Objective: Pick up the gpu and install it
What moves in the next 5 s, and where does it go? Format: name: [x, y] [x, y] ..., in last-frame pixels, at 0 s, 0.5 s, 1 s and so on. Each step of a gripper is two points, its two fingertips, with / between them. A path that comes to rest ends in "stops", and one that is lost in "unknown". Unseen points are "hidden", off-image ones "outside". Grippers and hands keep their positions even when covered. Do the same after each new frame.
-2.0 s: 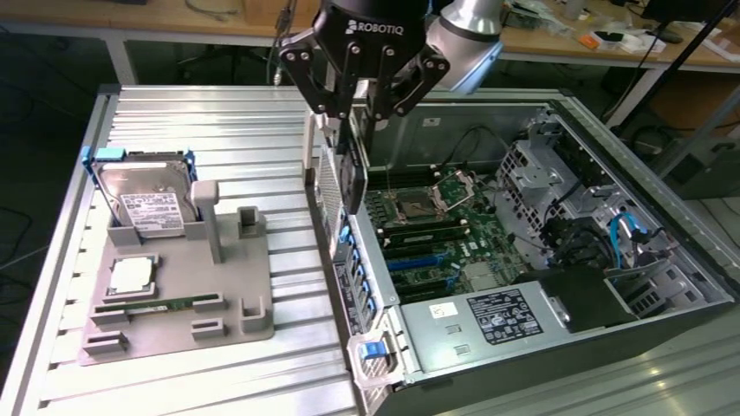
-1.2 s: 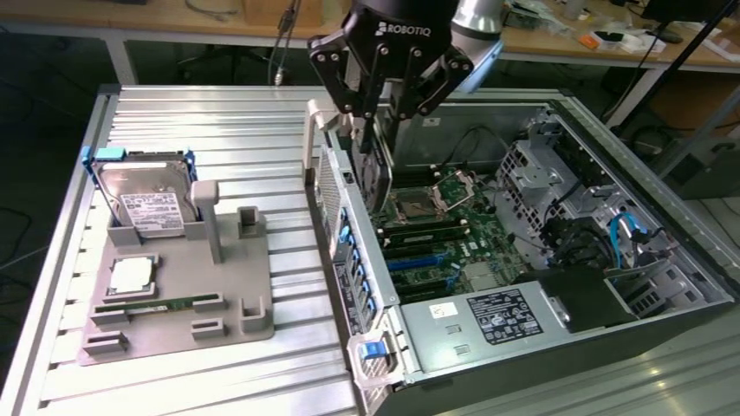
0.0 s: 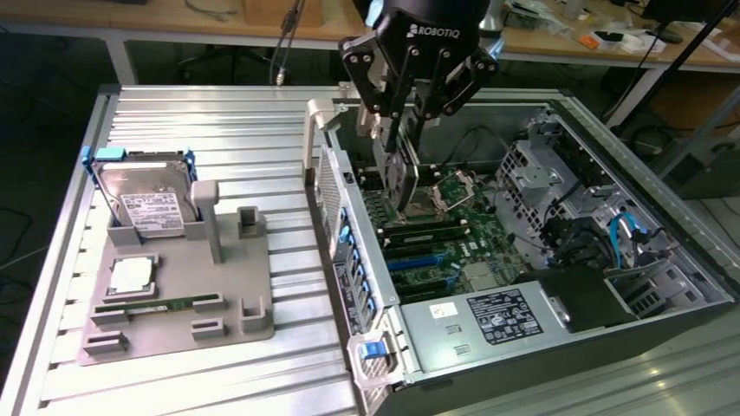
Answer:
graphics card: [395, 157] [406, 156] [416, 154] [428, 153] [440, 151] [451, 149] [462, 147] [473, 145] [480, 143] stops
gripper: [406, 146]/[389, 146] [418, 146]/[402, 146] [432, 145]/[415, 145] [448, 144]/[432, 144] [458, 144]/[443, 144] [470, 143]/[454, 143] [482, 142]/[467, 143] [491, 142]/[477, 142] [501, 141]/[486, 142] stops

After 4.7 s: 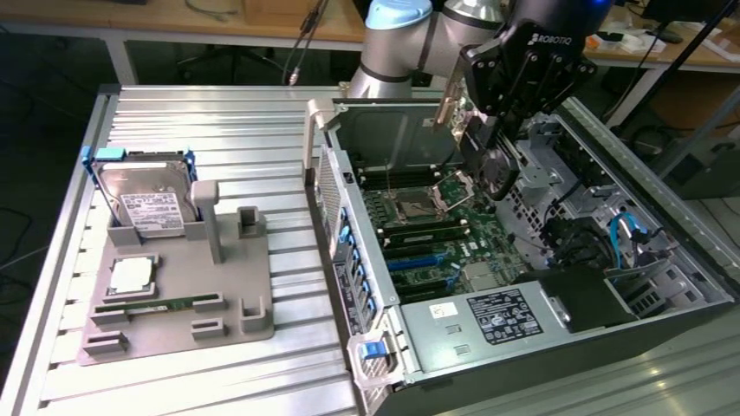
graphics card: [483, 142] [483, 142] [483, 142] [482, 142] [481, 141] [479, 141] [478, 140] [477, 140] [475, 139] [471, 139] [468, 139]

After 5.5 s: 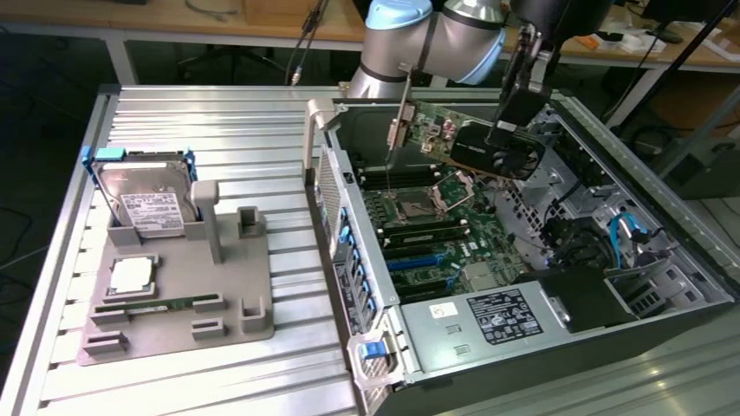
graphics card: [466, 139] [465, 139] [465, 139] [465, 140] [464, 141] [463, 143] [462, 144] [462, 146] [461, 149] [460, 153] [458, 159]
gripper: [498, 133]/[497, 142] [497, 131]/[497, 141] [496, 131]/[497, 140] [495, 130]/[498, 140] [494, 129]/[498, 139] [494, 129]/[499, 139] [493, 128]/[499, 139] [493, 128]/[499, 138] [492, 128]/[499, 138] [489, 135]/[495, 145] [486, 141]/[493, 152]

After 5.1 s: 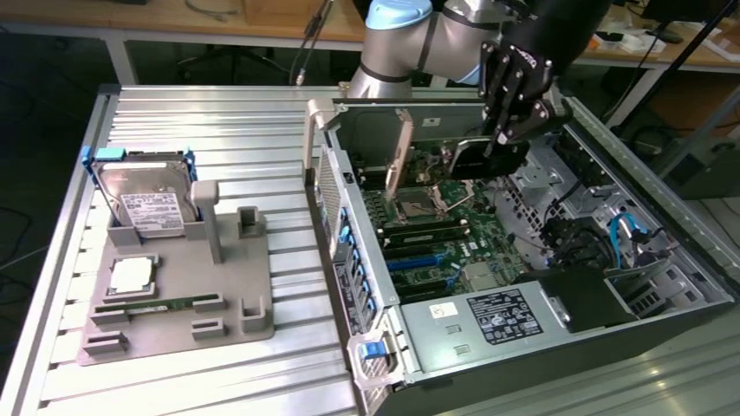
graphics card: [458, 161] [456, 168] [455, 174] [453, 181] [451, 188] [449, 194] [447, 200] [445, 204] stops
gripper: [485, 143]/[492, 153] [483, 149]/[490, 159] [481, 157]/[488, 167] [479, 163]/[486, 174] [477, 171]/[483, 182] [475, 177]/[481, 187] [472, 183]/[478, 193] [469, 189]/[474, 199] stops

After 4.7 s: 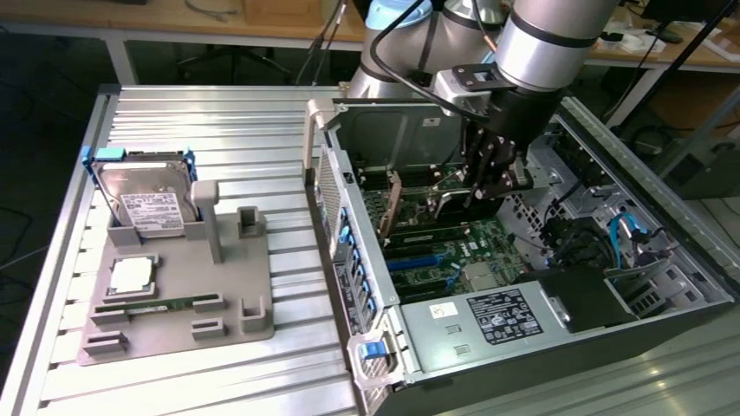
graphics card: [442, 208] [442, 208] [442, 209] [442, 209] [442, 209] [439, 209] [431, 213] [426, 218] [424, 224] [422, 231] [420, 237]
gripper: [467, 192]/[472, 202] [467, 193]/[472, 203] [467, 193]/[472, 203] [466, 193]/[472, 203] [466, 193]/[472, 203] [464, 194]/[469, 204] [455, 198]/[460, 208] [450, 204]/[455, 214] [451, 216]/[456, 227] [450, 223]/[455, 233] [447, 227]/[451, 238]

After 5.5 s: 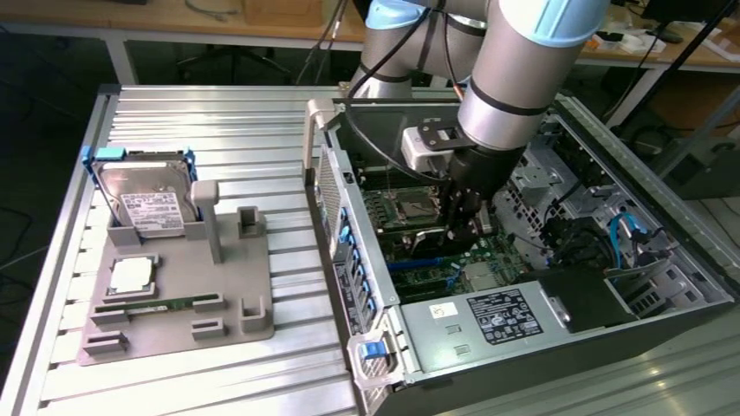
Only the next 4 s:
graphics card: [419, 244] [413, 245] [410, 246] [409, 246] [408, 247] stops
gripper: [441, 231]/[446, 241] [435, 231]/[440, 242] [432, 232]/[436, 242] [426, 233]/[431, 243] [426, 235]/[430, 245] [425, 236]/[429, 247] [425, 237]/[429, 247] stops

